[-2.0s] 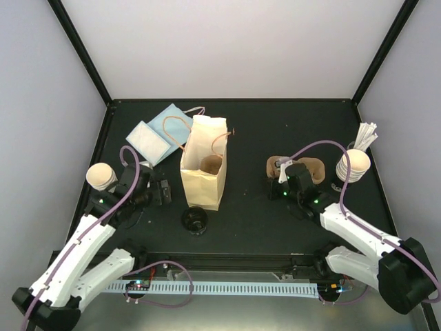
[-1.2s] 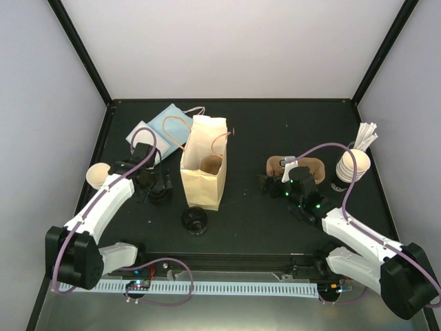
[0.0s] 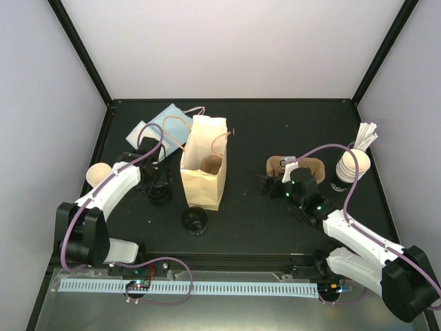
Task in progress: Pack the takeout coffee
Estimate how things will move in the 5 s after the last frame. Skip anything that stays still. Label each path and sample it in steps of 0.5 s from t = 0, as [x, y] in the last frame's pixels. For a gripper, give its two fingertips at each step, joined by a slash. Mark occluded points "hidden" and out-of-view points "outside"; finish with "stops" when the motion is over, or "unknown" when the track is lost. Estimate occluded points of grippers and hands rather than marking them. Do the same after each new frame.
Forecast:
black cup lid: [160, 195] [160, 195] [160, 195] [160, 195] [159, 195] [158, 194] [157, 194] [151, 190] [152, 190] [156, 193] [156, 187]
black cup lid: [159, 192] [159, 192] [159, 192] [160, 192] [158, 192] [157, 192] [157, 192] [150, 188] [151, 188] [155, 191] [155, 185]
black cup lid: [160, 194] [160, 194] [160, 194] [160, 194] [159, 193] [158, 193] [157, 193] [151, 188] [152, 189] [156, 191] [156, 186]
robot's left gripper: [146, 186]/[169, 182] [146, 186]/[167, 182] [147, 188]/[167, 184] [146, 189]/[168, 184] [147, 189]/[167, 185] [144, 187]/[163, 183] [143, 189]/[163, 185] [138, 186]/[157, 180] [138, 185]/[157, 181] [142, 187]/[162, 183] [141, 181]/[162, 178]

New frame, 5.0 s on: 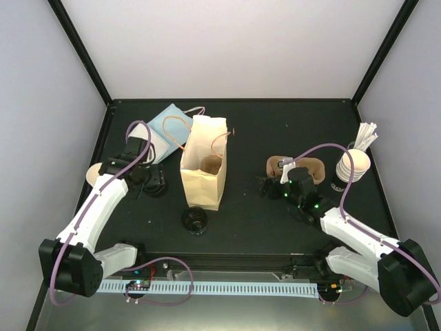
cream paper bag: [204, 163] [204, 163] [205, 163] [206, 163] [210, 162] [215, 162] [219, 162] [219, 162] stops
black cup lid: [155, 187] [164, 194] [164, 194] [163, 194] stops
black cup lid: [154, 185] [165, 190] [165, 191] [164, 192] stops
black cup lid: [155, 185] [165, 192] [165, 192] [164, 193] stops
robot's left gripper: [141, 181]/[161, 177] [144, 186]/[164, 182] [145, 185]/[166, 181] [148, 184]/[173, 187] [153, 183]/[175, 187] [154, 184]/[177, 189] [155, 184]/[173, 189] [152, 184]/[175, 189] [153, 185]/[177, 191] [154, 186]/[176, 192] [153, 185]/[172, 191]

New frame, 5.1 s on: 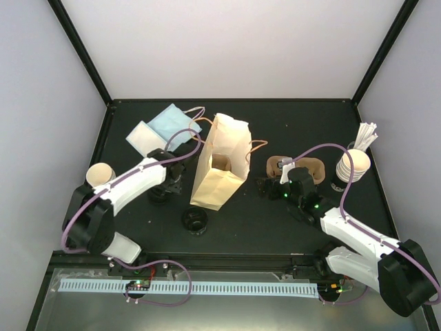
cream paper bag: [223, 163] [216, 163] [209, 163] [203, 163] [204, 163] [204, 163] [204, 157] [204, 144] [205, 139] [205, 133] [206, 131]
black cup lid: [160, 192] [160, 189] [161, 187] [162, 184] [163, 184] [164, 183] [162, 184] [163, 184] [165, 184] [167, 184] [170, 184]
black cup lid: [160, 193] [160, 191] [161, 188] [162, 186] [163, 186] [164, 185] [163, 186] [164, 186] [166, 187] [169, 187] [172, 187]
robot's left gripper: [151, 183]/[171, 187] [147, 179]/[168, 181] [147, 182]/[167, 181] [151, 183]/[170, 181] [153, 183]/[172, 181] [153, 183]/[172, 181] [151, 183]/[169, 180] [150, 184]/[169, 181] [150, 184]/[169, 181] [156, 185]/[174, 181] [161, 185]/[178, 181]
robot's right gripper: [255, 180]/[276, 177] [255, 180]/[276, 177] [249, 181]/[269, 177] [246, 168]/[264, 164] [225, 193]/[240, 178] [217, 198]/[231, 181] [214, 196]/[230, 182] [218, 163]/[236, 155] [206, 188]/[221, 176] [188, 189]/[198, 178] [185, 191]/[194, 185]

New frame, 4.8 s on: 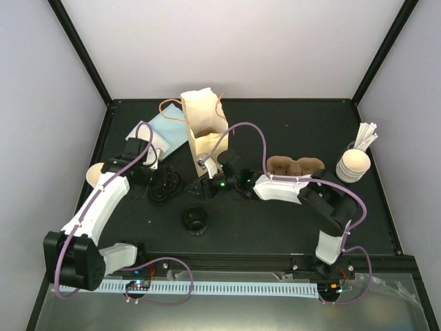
black cup lid: [170, 183] [171, 184] [172, 184] [173, 185] [176, 190] [182, 198] [187, 206] [191, 212] [193, 216] stops
black cup lid: [172, 187] [174, 189] [180, 195] [183, 200] [185, 201] [185, 201] [185, 201] hidden hidden hidden hidden
robot's left gripper: [161, 184]/[178, 180] [162, 186]/[179, 182] [164, 187]/[180, 183] [166, 188]/[182, 184] [172, 192]/[189, 191] [172, 205]/[190, 206] [175, 210]/[193, 213] [177, 208]/[197, 213] [177, 211]/[197, 217] stops
robot's right gripper: [186, 191]/[195, 183] [185, 190]/[195, 184] [187, 189]/[197, 185] [194, 190]/[205, 187] [203, 187]/[215, 180] [218, 191]/[231, 183] stops

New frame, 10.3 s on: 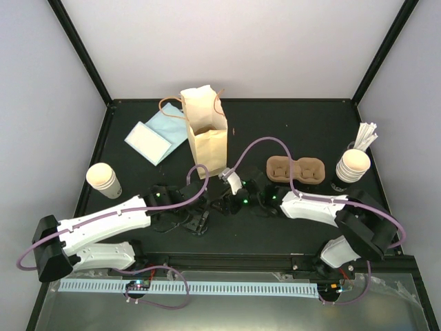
robot's right gripper: [210, 205]/[220, 195] [208, 215]/[215, 208] [206, 215]/[212, 211] [205, 216]/[210, 213] [205, 217]/[209, 215] [206, 217]/[210, 216] [206, 217]/[211, 215] [210, 213]/[217, 210] [211, 213]/[211, 213] [207, 211]/[207, 211] [201, 213]/[201, 213]

